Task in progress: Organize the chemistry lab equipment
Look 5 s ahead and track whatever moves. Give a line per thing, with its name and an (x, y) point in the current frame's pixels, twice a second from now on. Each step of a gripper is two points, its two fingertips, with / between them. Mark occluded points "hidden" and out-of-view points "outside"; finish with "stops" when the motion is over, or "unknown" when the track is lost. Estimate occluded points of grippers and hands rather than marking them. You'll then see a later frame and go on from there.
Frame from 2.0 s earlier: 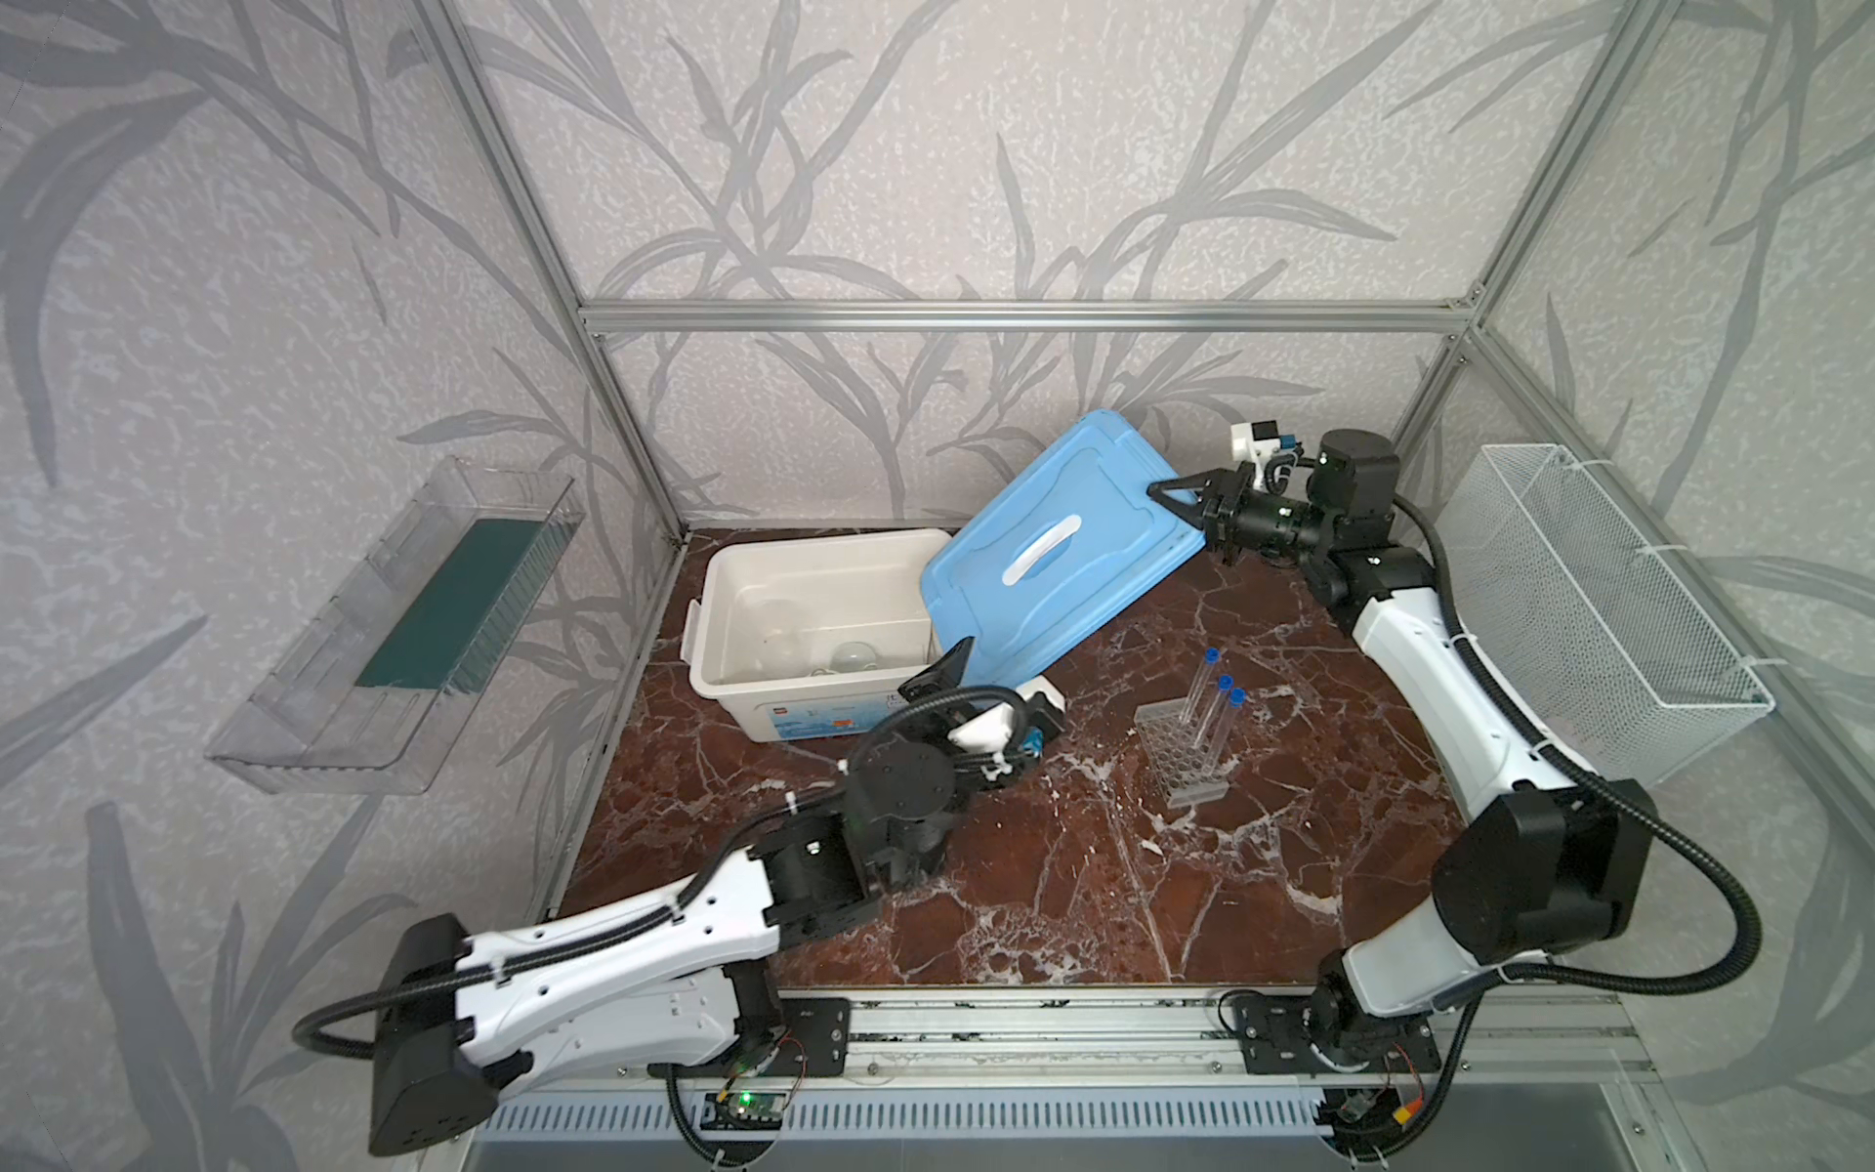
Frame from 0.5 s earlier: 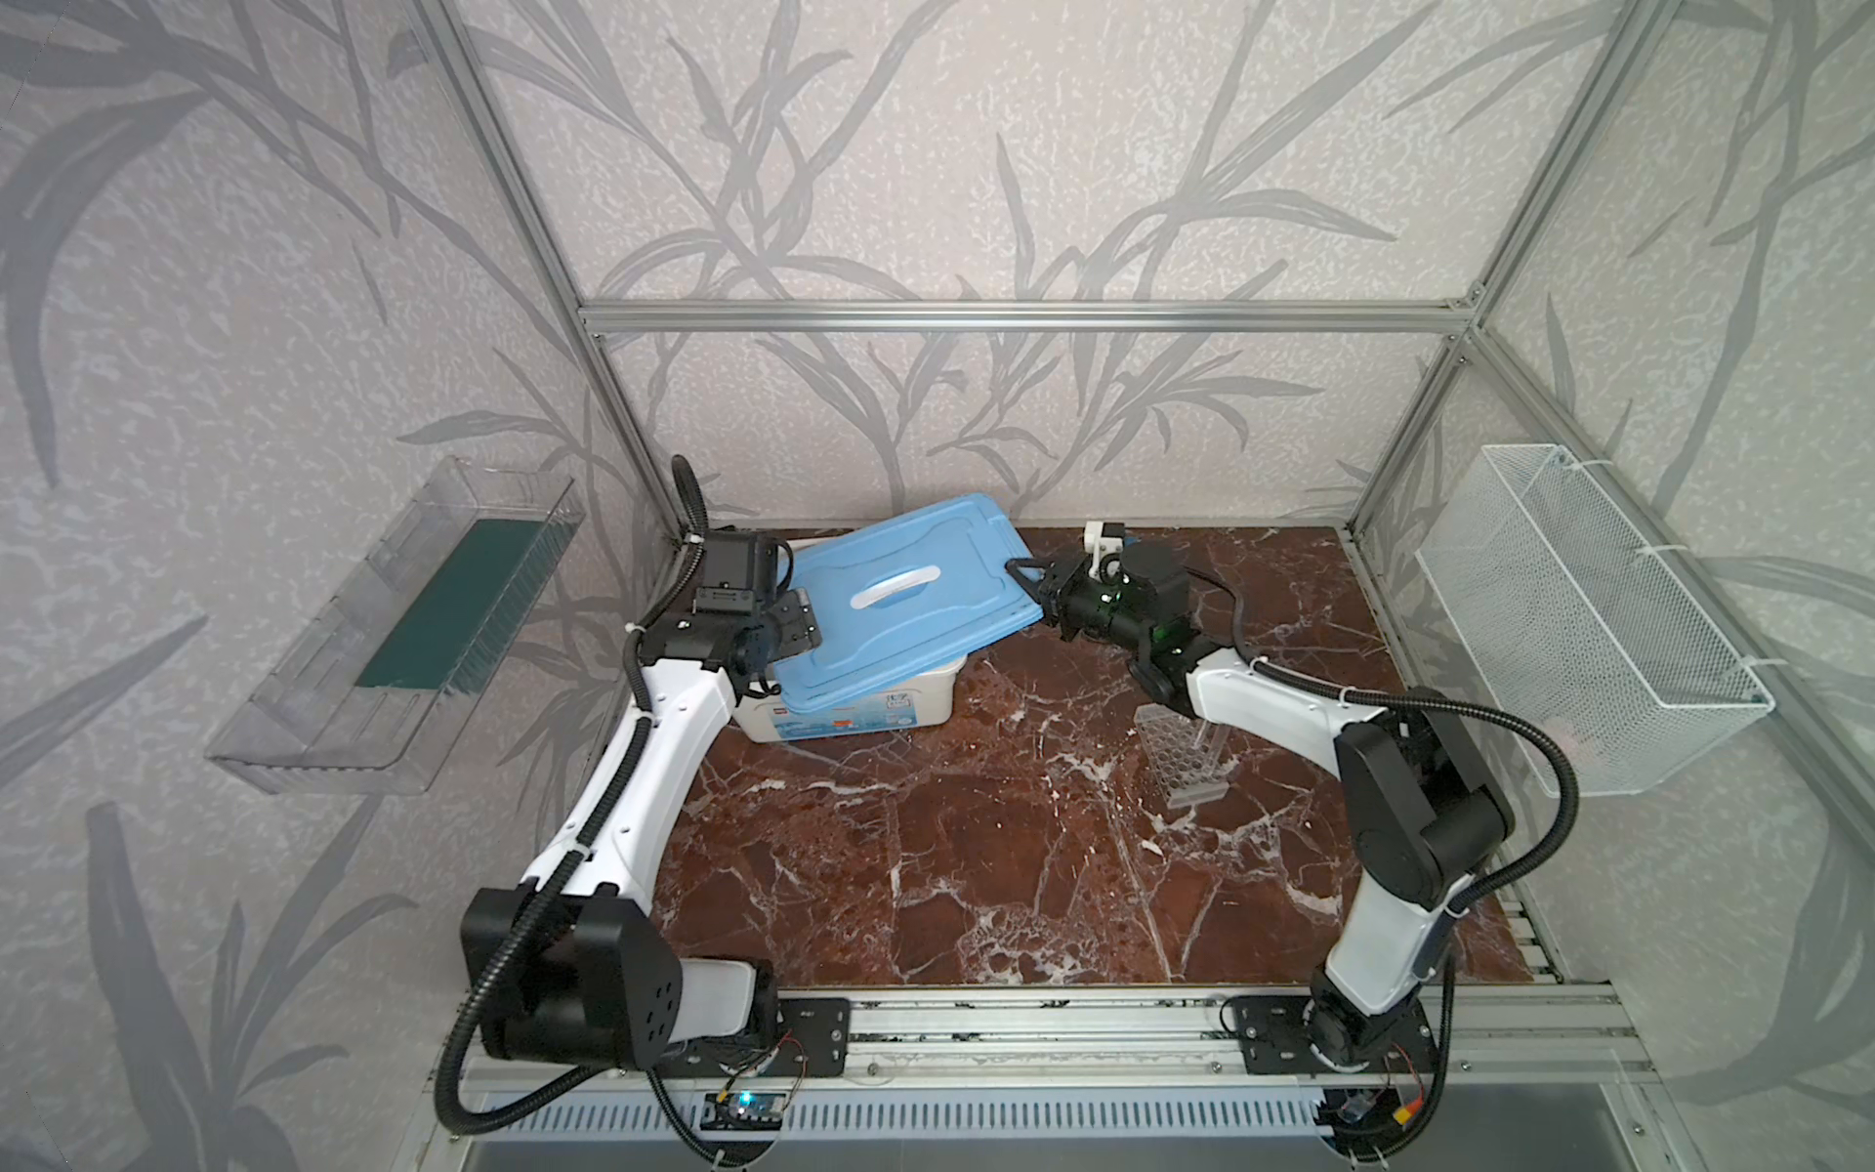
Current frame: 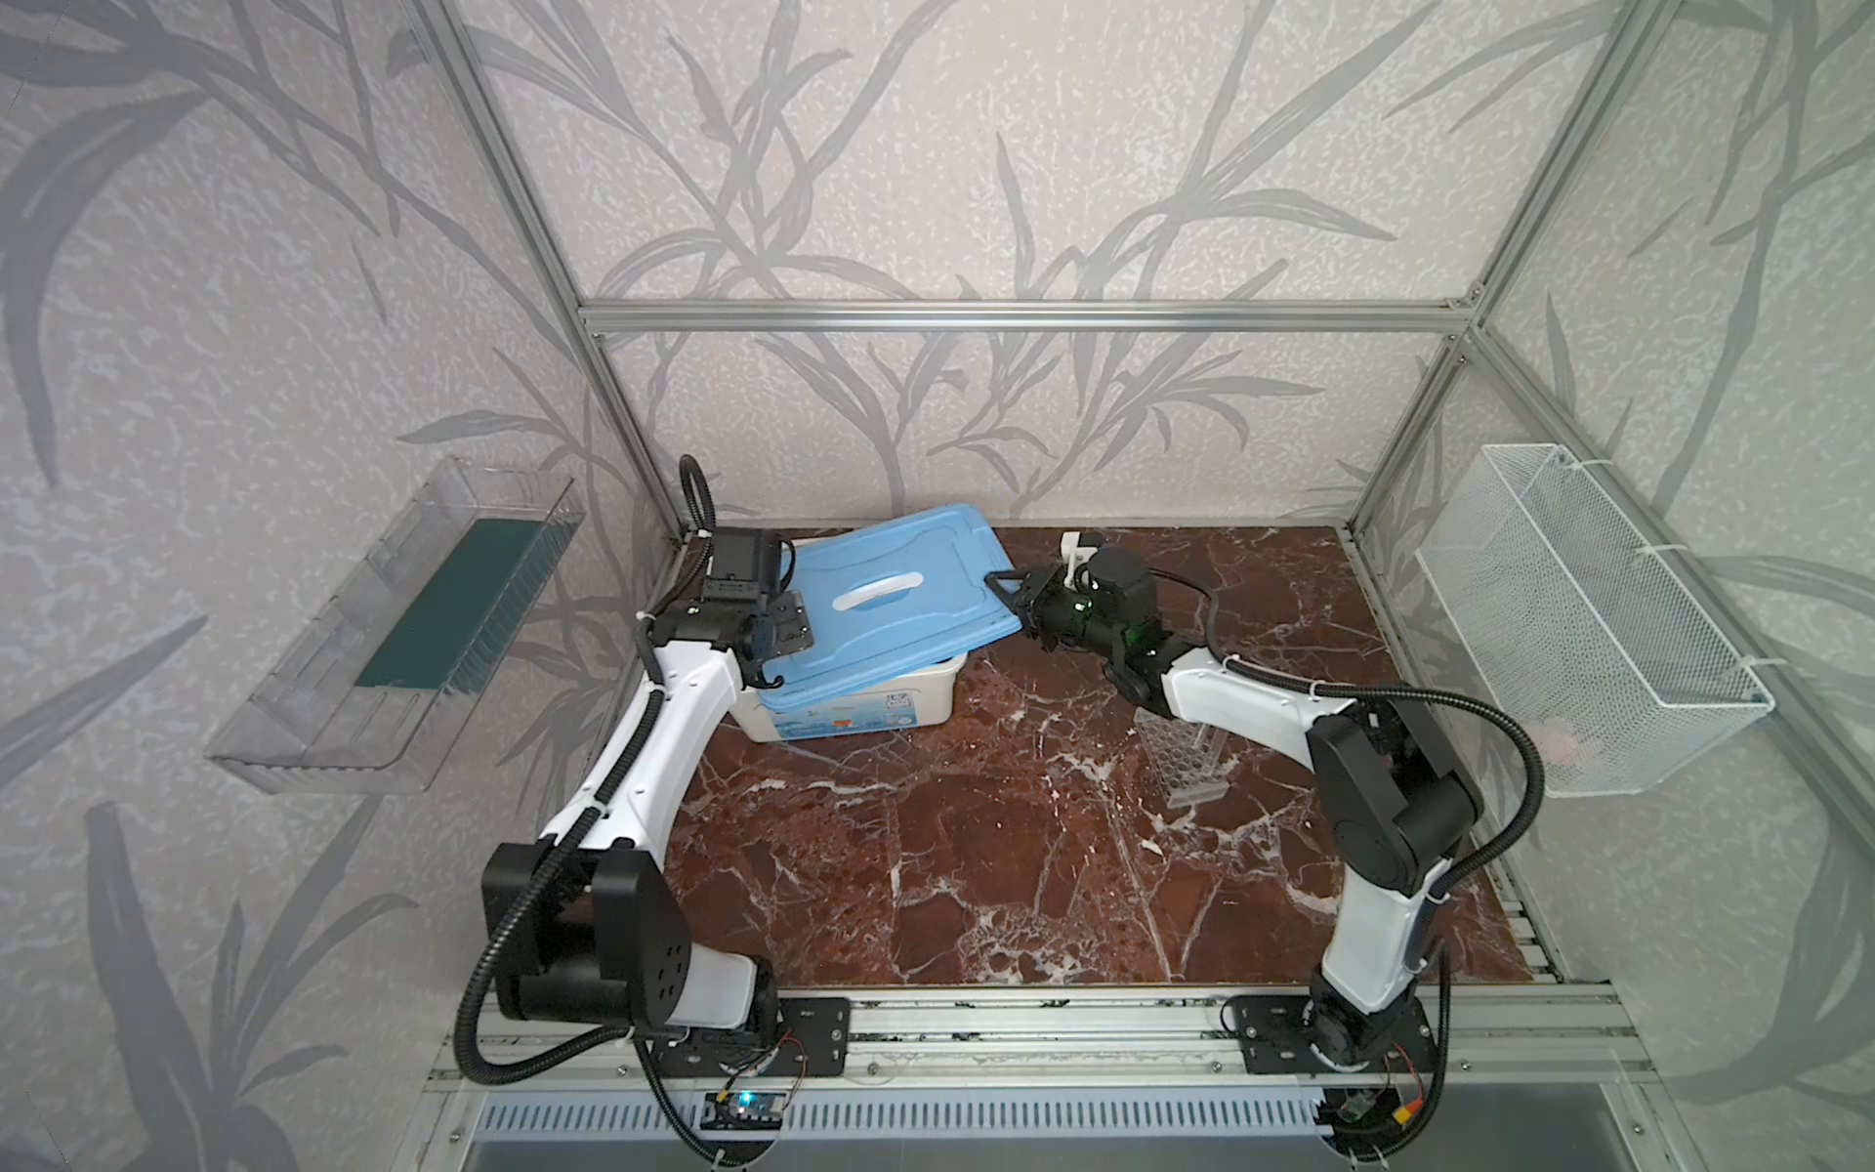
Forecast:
blue plastic lid: (885, 604) (864, 612) (850, 621) (864, 618) (919, 604) stops
white storage box: (829, 639) (829, 639) (829, 639) (841, 637) (901, 628) stops
robot's left gripper: (731, 641)/(790, 623) (701, 636)/(769, 615) (687, 630)/(758, 608) (709, 628)/(775, 603) (785, 628)/(847, 602) stops
robot's right gripper: (986, 578)/(990, 590) (957, 597)/(970, 612) (936, 616)/(961, 635) (945, 621)/(972, 636) (1002, 603)/(1030, 620) (1002, 600)/(1035, 615) (1000, 589)/(1040, 604) (1007, 587)/(1052, 600) (1045, 590)/(1092, 592) (1051, 657)/(1092, 631) (1044, 662)/(1076, 633)

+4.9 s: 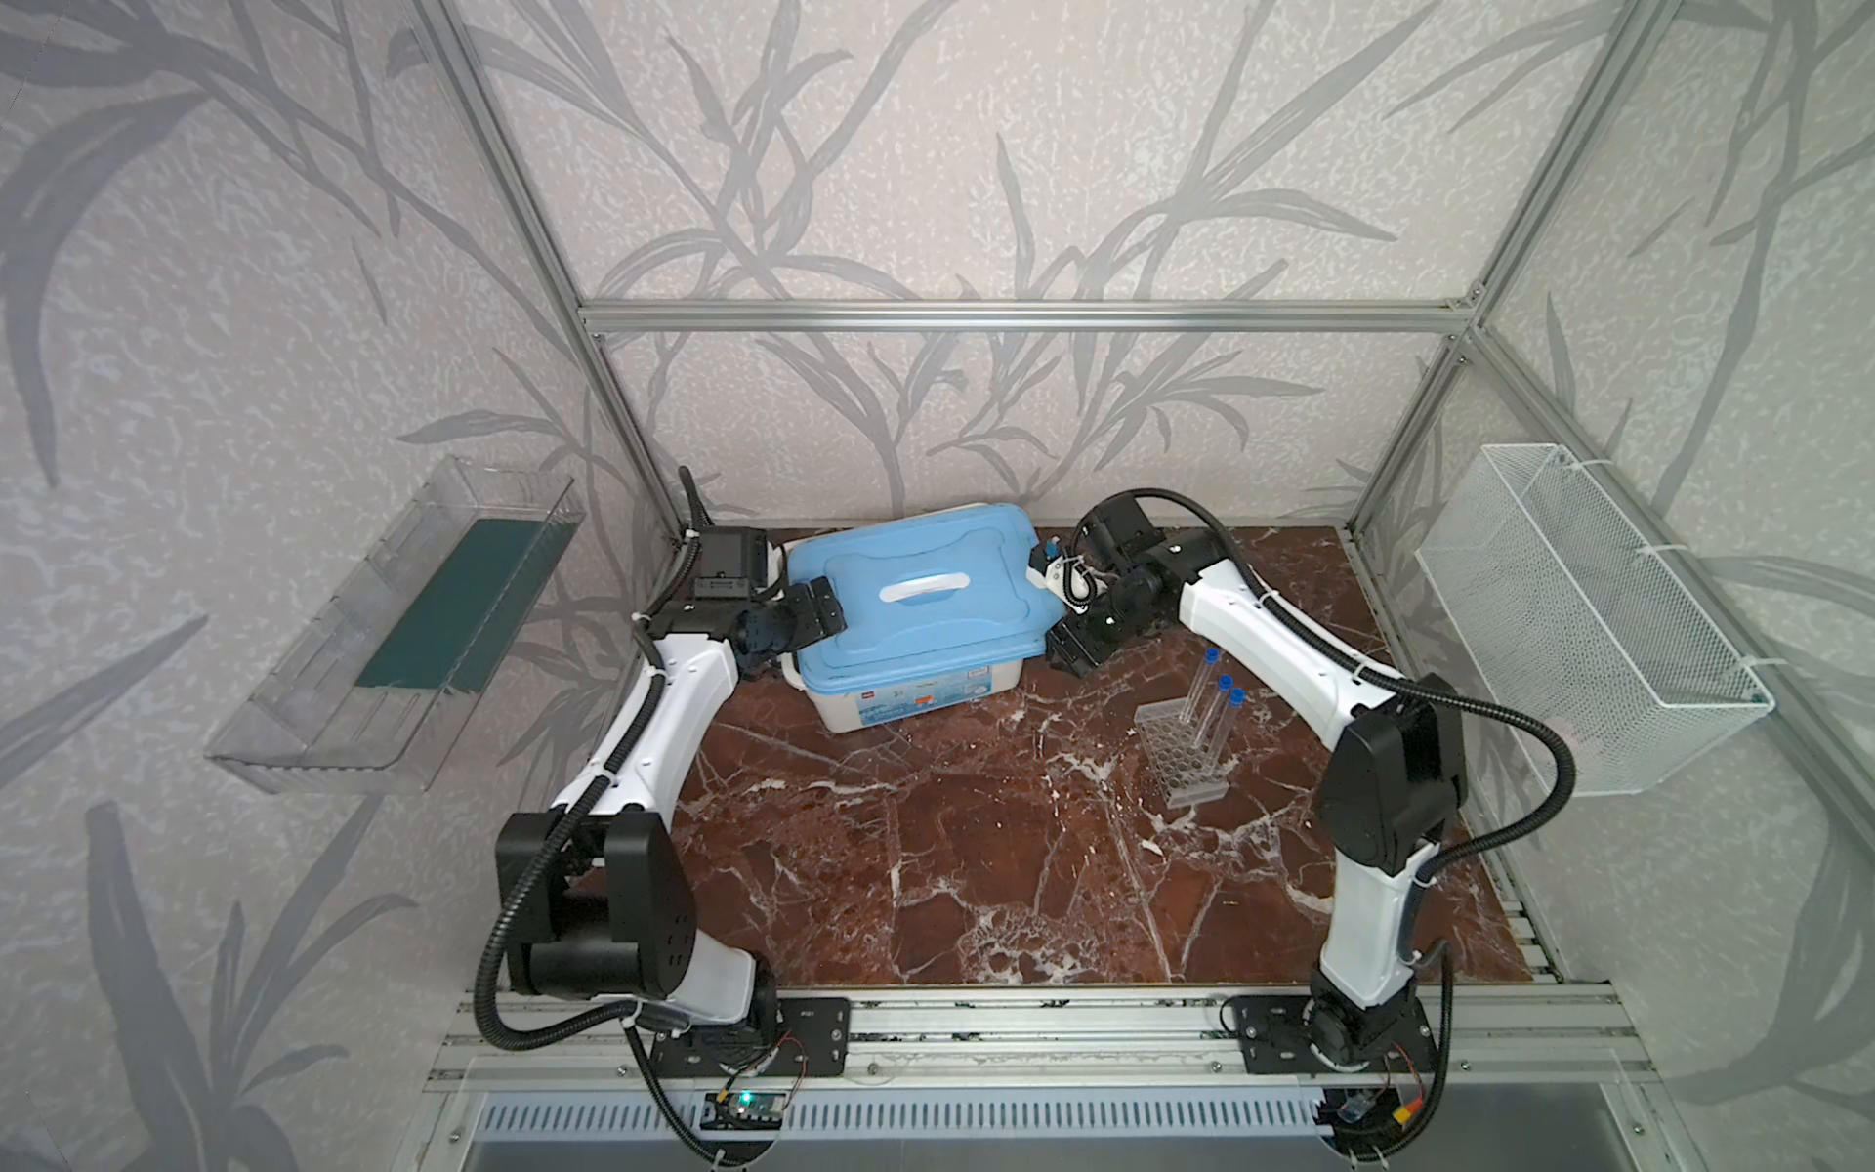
blue plastic lid: (923, 598) (917, 594) (905, 590) (906, 588) (920, 582) (963, 577) (990, 577) stops
white storage box: (905, 624) (908, 624) (906, 622) (909, 620) (922, 615) (963, 609) (990, 609) stops
robot's left gripper: (779, 637)/(841, 609) (778, 638)/(842, 608) (778, 636)/(837, 609) (780, 627)/(823, 606) (793, 614)/(832, 595) (843, 603)/(882, 588) (844, 596)/(895, 578) (821, 608)/(875, 581) (857, 606)/(899, 581) (868, 590)/(900, 582) (872, 586)/(896, 581)
robot's right gripper: (1047, 664)/(1081, 634) (1034, 646)/(1060, 621) (1022, 640)/(1046, 616) (1043, 633)/(1078, 612) (1010, 576)/(1047, 573) (1042, 585)/(1079, 583) (1073, 592)/(1112, 591) stops

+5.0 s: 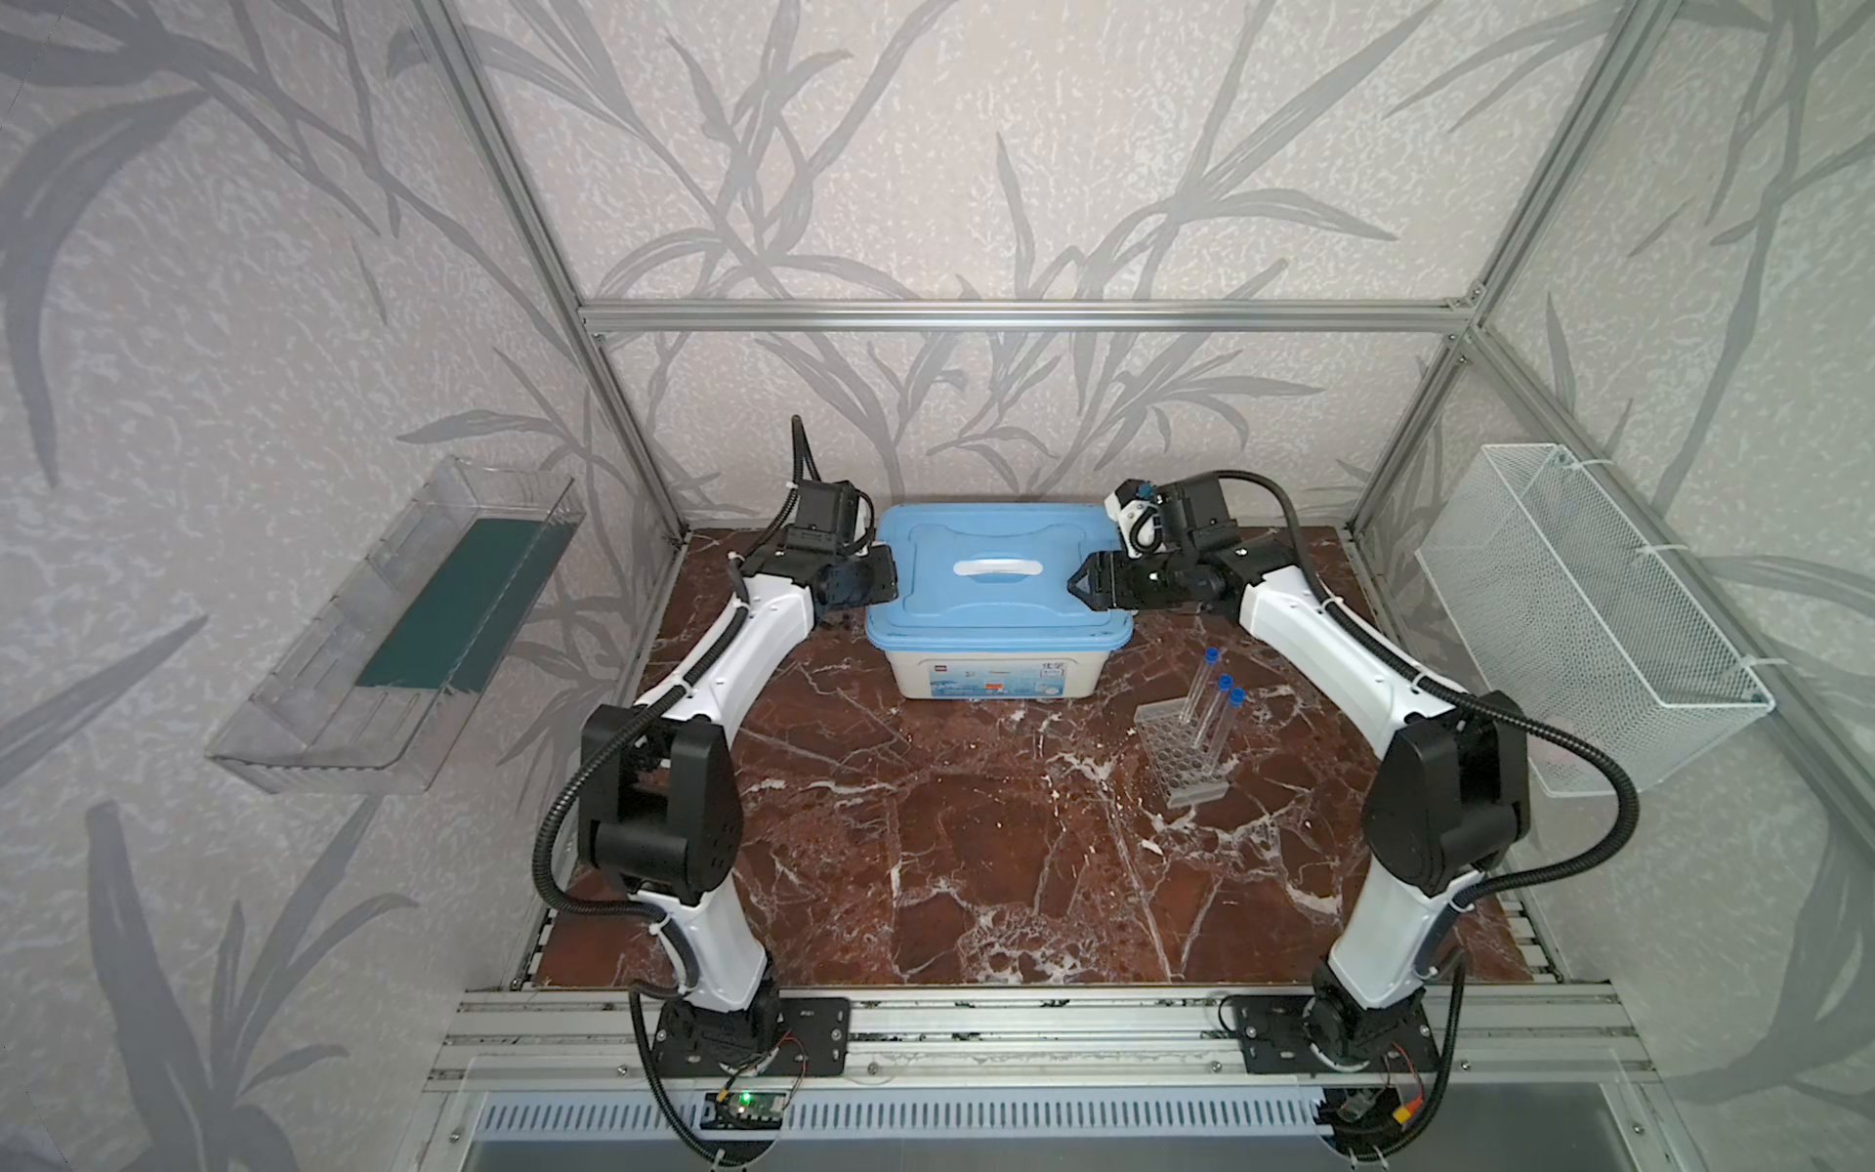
robot's left gripper: (872, 585)/(896, 581) (872, 584)/(896, 580) (872, 585)/(897, 580) (864, 587)/(889, 581) (862, 586)/(887, 580) (854, 597)/(901, 583) (773, 628)/(843, 602) (718, 705)/(793, 682) (724, 694)/(795, 677) (730, 697)/(800, 683) (739, 687)/(809, 677)
robot's right gripper: (1071, 584)/(1110, 585) (1113, 556)/(1166, 574) (1080, 582)/(1118, 603) (1067, 590)/(1109, 593) (1068, 592)/(1108, 591) (1067, 586)/(1127, 583) (1248, 581)/(1323, 602) (1282, 682)/(1358, 709) (1263, 691)/(1334, 709) (1225, 679)/(1293, 683) (1208, 693)/(1277, 689)

